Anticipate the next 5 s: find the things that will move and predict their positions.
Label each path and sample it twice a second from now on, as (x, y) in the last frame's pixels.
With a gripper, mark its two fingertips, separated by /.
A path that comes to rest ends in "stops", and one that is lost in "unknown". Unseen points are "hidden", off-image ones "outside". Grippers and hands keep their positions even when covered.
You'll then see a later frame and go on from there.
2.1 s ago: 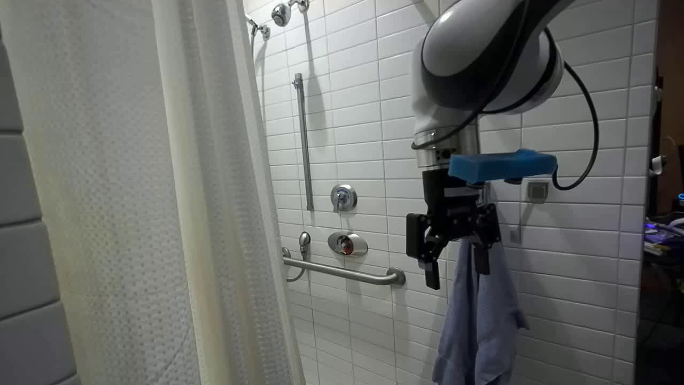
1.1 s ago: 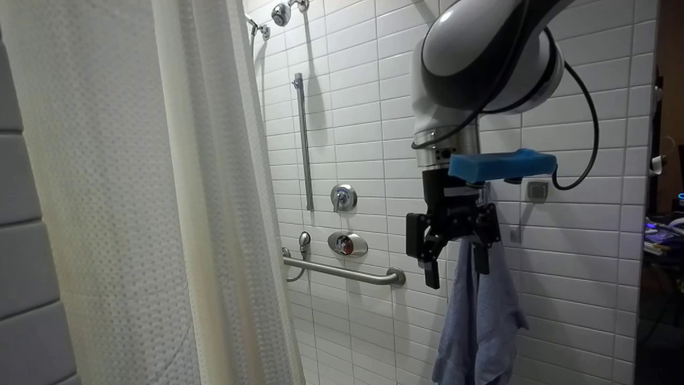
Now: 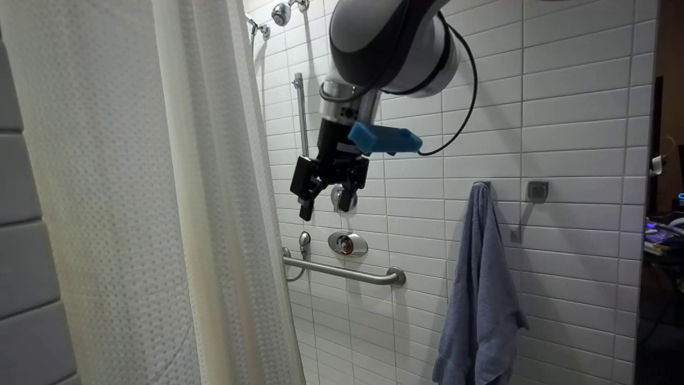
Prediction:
white shower curtain: (156, 192) (156, 192) (151, 192) (149, 192) (149, 192) (151, 192) (161, 192) (176, 195) (188, 196) (193, 197) (200, 197)
gripper: (342, 212)/(307, 220) (301, 201)/(268, 210) (281, 201)/(252, 210) (259, 223)/(230, 231) (255, 235)/(240, 241) (257, 243)/(256, 243) (285, 235)/(285, 235) (314, 227)/(314, 228) (341, 216)/(340, 217) (355, 211)/(354, 212) (366, 206)/(365, 207)

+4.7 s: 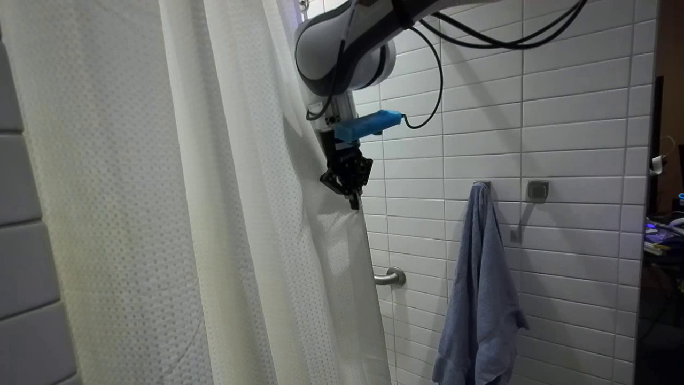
white shower curtain: (195, 197) (202, 197) (210, 197) (218, 197) (222, 197) stops
gripper: (358, 210)/(358, 210) (371, 205)/(370, 205) (387, 201)/(387, 201) (404, 197)/(403, 197) (410, 195)/(410, 196) (411, 195)/(410, 196) (409, 198)/(408, 198) (415, 197)/(414, 197) stops

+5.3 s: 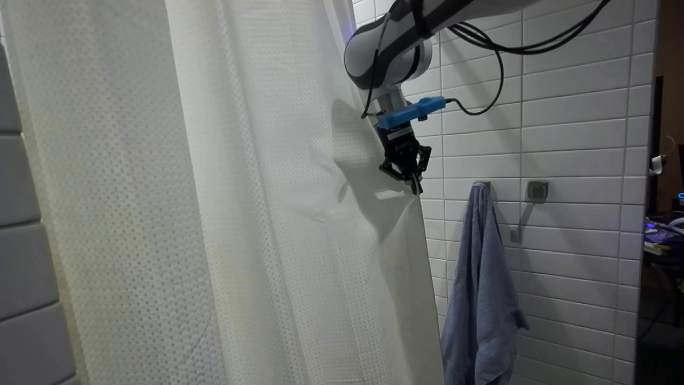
white shower curtain: (226, 197) (226, 197) (226, 197) (230, 196) (236, 196) (242, 195) (271, 192) (285, 192) (293, 192) (310, 192) (298, 192)
gripper: (420, 196)/(420, 196) (420, 196)/(420, 196) (420, 196)/(420, 196) (418, 195)/(418, 196) (422, 192)/(422, 192) (440, 186)/(439, 187) (465, 178)/(464, 178) (474, 175)/(473, 175) (484, 173)/(484, 173) (503, 166)/(502, 167) (537, 164)/(527, 167)

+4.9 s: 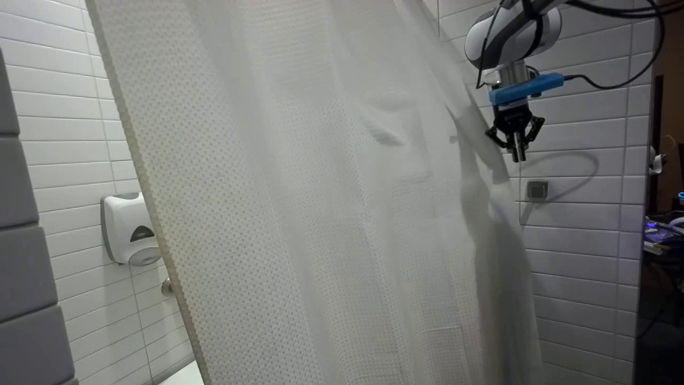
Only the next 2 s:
white shower curtain: (323, 192) (235, 190) (237, 186) (229, 185) (217, 186)
gripper: (523, 163)/(518, 164) (578, 165)/(551, 171) (521, 162)/(484, 170) (520, 163)/(485, 169) (582, 156)/(548, 159)

